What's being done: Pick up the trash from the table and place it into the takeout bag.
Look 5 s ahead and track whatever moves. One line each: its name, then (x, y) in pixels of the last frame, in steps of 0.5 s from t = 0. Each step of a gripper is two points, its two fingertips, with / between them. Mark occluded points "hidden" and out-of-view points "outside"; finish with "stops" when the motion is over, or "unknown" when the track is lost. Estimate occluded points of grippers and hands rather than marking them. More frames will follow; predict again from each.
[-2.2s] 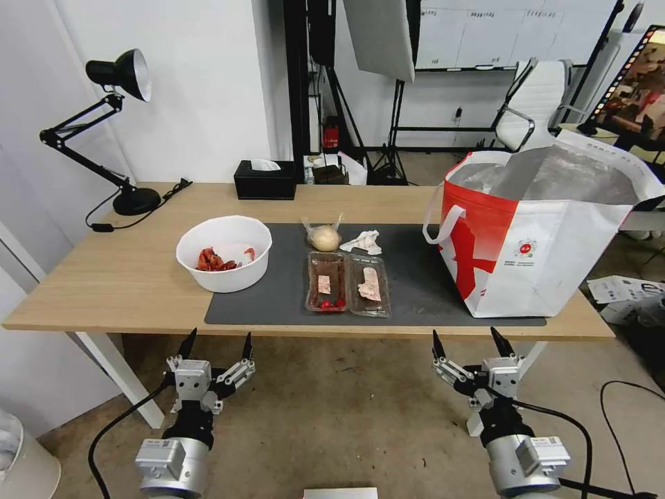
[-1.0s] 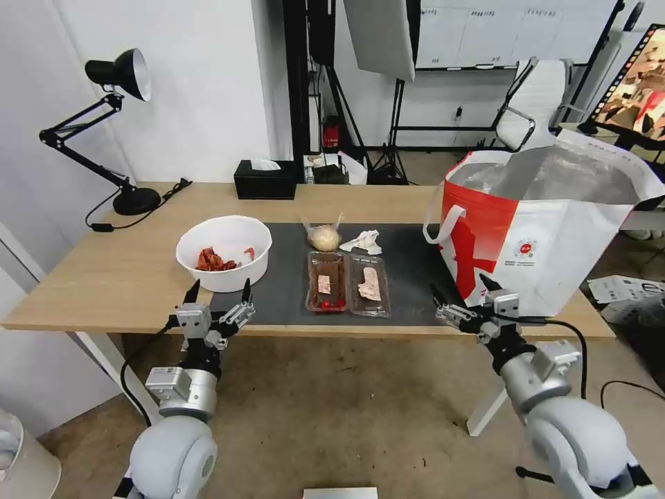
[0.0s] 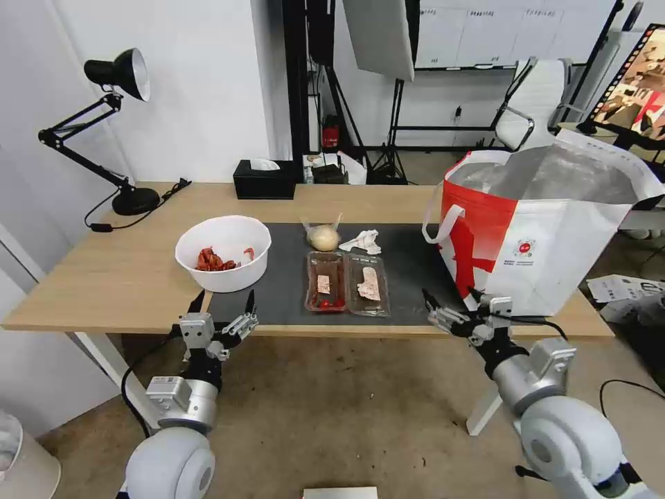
clear plastic clamshell food box: (348, 284) (348, 284) (348, 284) (348, 284) (349, 283) (350, 280) (334, 275) (329, 279) stops
robot's left gripper: (201, 293)/(253, 292) (203, 296)/(253, 296) (193, 304)/(243, 302) (193, 304)/(243, 302) (188, 304)/(240, 301) (187, 305)/(239, 302) (187, 308)/(240, 305) (183, 312)/(237, 309) (183, 311)/(237, 309) (201, 315)/(250, 311) (219, 311)/(264, 308)
robot's right gripper: (470, 288)/(425, 291) (386, 317)/(368, 284) (350, 317)/(332, 285) (353, 319)/(336, 286) (350, 317)/(335, 283) (361, 306)/(346, 273) (366, 283)/(344, 257) (329, 296)/(306, 270) (346, 237)/(315, 236) (339, 254)/(335, 258) (340, 259)/(339, 259)

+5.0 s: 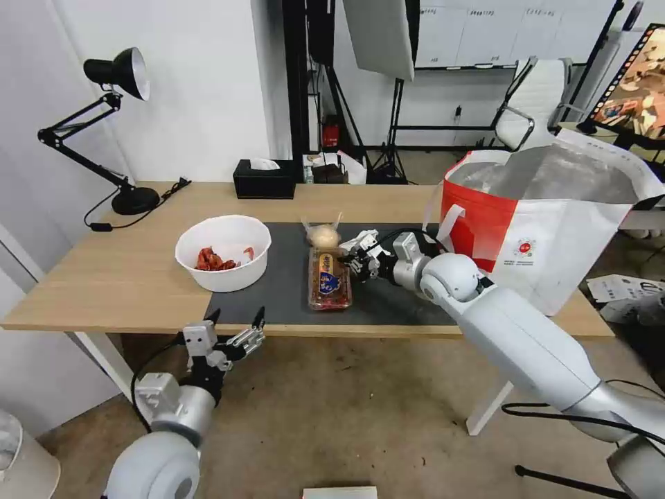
clear plastic clamshell food box: (329, 280) (329, 280) (329, 280) (329, 280) (329, 280) (329, 279) (326, 264) (348, 183) (428, 109) (494, 131) hidden
robot's left gripper: (219, 311)/(264, 308) (244, 303)/(281, 298) (275, 295)/(302, 280) (294, 296)/(320, 279) (308, 294)/(330, 280) (312, 290)/(319, 285) (313, 280)/(313, 280) (287, 195)/(287, 194) (432, 120)/(432, 120) (466, 152)/(466, 152) (465, 164)/(469, 169)
robot's right gripper: (340, 259)/(339, 259) (335, 264)/(335, 265) (335, 266)/(335, 266) (337, 264)/(337, 264) (336, 263)/(336, 263) (335, 264)/(334, 264) (333, 246)/(333, 246) (400, 230)/(381, 232) (420, 264)/(379, 273) (421, 285)/(381, 295) (418, 287)/(378, 297)

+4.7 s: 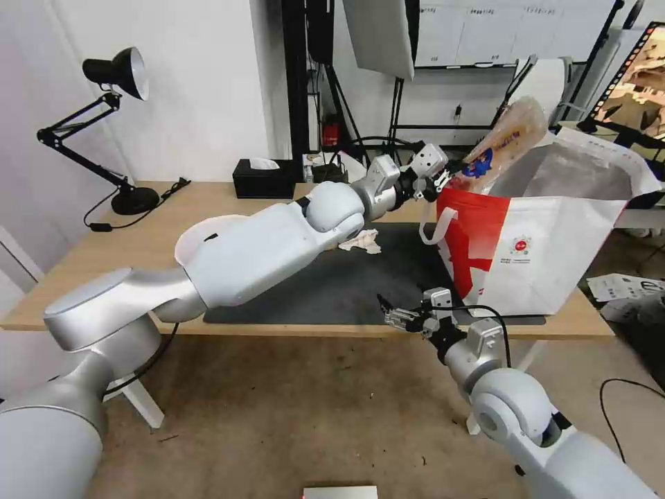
robot's left gripper: (465, 165)/(465, 165) (463, 156)/(474, 169) (424, 165)/(456, 194) (292, 216)/(332, 240) (237, 299)/(282, 314) (239, 301)/(284, 316) (242, 303)/(287, 318) (241, 303)/(286, 317) (236, 301)/(281, 314) (222, 306)/(268, 317) (217, 311)/(264, 321)
robot's right gripper: (419, 286)/(379, 296) (418, 288)/(378, 298) (434, 289)/(391, 299) (455, 261)/(407, 272) (496, 296)/(443, 298) (486, 303)/(435, 306) (482, 303)/(432, 306) (470, 304)/(422, 307) (404, 249)/(364, 258) (385, 228)/(347, 227) (381, 233)/(347, 229)

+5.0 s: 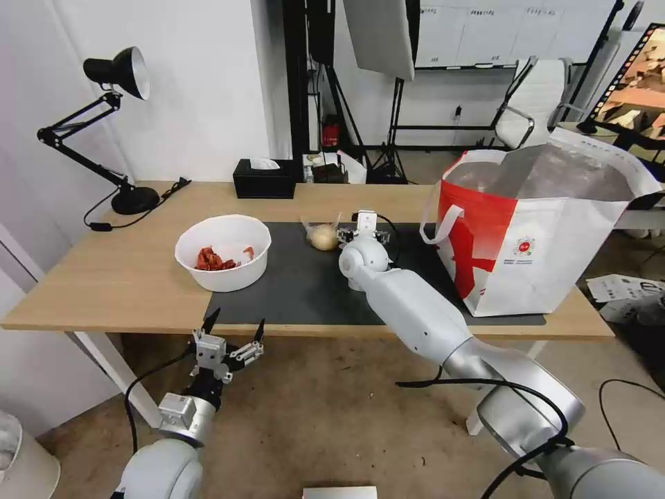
crumpled white tissue: hidden hidden hidden hidden (445, 159) (485, 164) hidden hidden hidden hidden hidden
robot's right gripper: (381, 233)/(347, 229) (379, 240)/(350, 237) (363, 242)/(356, 241) (367, 193)/(367, 193) (481, 131)/(481, 131) (490, 158)/(483, 157) (512, 159)/(475, 154) (460, 163)/(413, 162) (450, 280)/(407, 292) (451, 317)/(408, 329) (437, 317)/(396, 330)

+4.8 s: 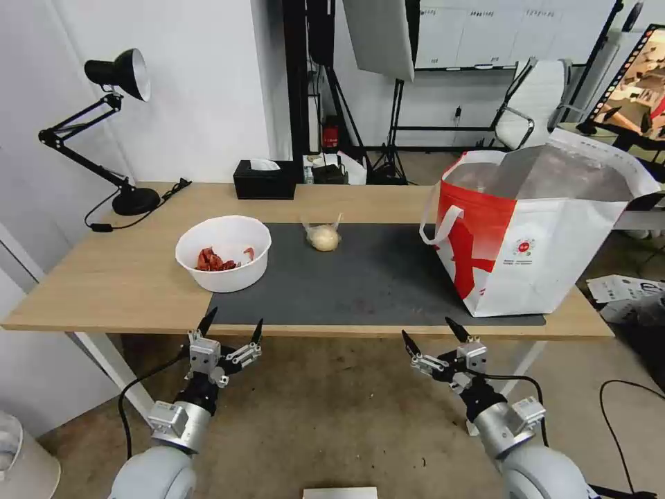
round bun in plastic wrap: (324, 237) (324, 237) (324, 237) (324, 237) (324, 235) (337, 217) (401, 169) (488, 142) (512, 150) hidden hidden
robot's right gripper: (447, 319)/(405, 332) (415, 278)/(377, 291) (348, 222)/(314, 233) (340, 223)/(308, 234) (342, 233)/(314, 242) (334, 230)/(324, 232) (383, 178)/(379, 179) (495, 141)/(491, 140) (525, 154)/(494, 153) (536, 157)/(479, 157) (498, 154)/(445, 150)

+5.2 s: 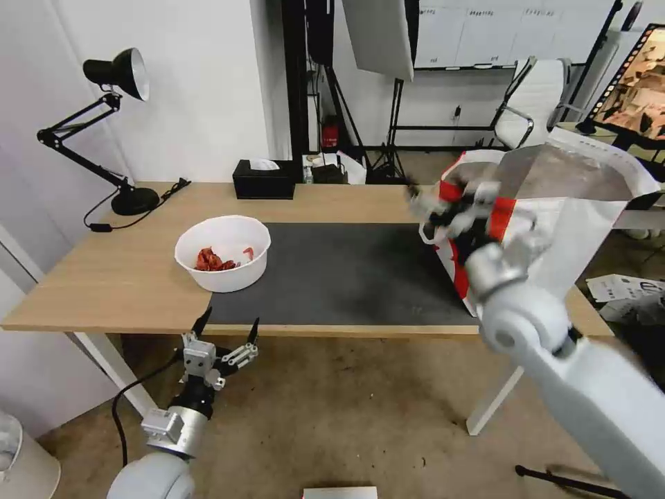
white bowl with crayfish shells: (223, 253) (223, 253) (223, 253) (223, 253) (223, 253) (223, 253) (227, 256) (235, 238) (256, 195) (295, 182) (398, 127)
robot's left gripper: (209, 310)/(258, 320) (206, 311)/(256, 320) (209, 314)/(258, 324) (150, 260)/(202, 260) (156, 247)/(196, 241) (169, 259)/(199, 250) (185, 254)/(195, 251) (193, 233)/(194, 233) (214, 176)/(214, 176) (241, 168)/(241, 168) (352, 96)/(352, 96)
robot's right gripper: (453, 177)/(406, 178) (456, 299)/(412, 311) (463, 322)/(418, 333) stops

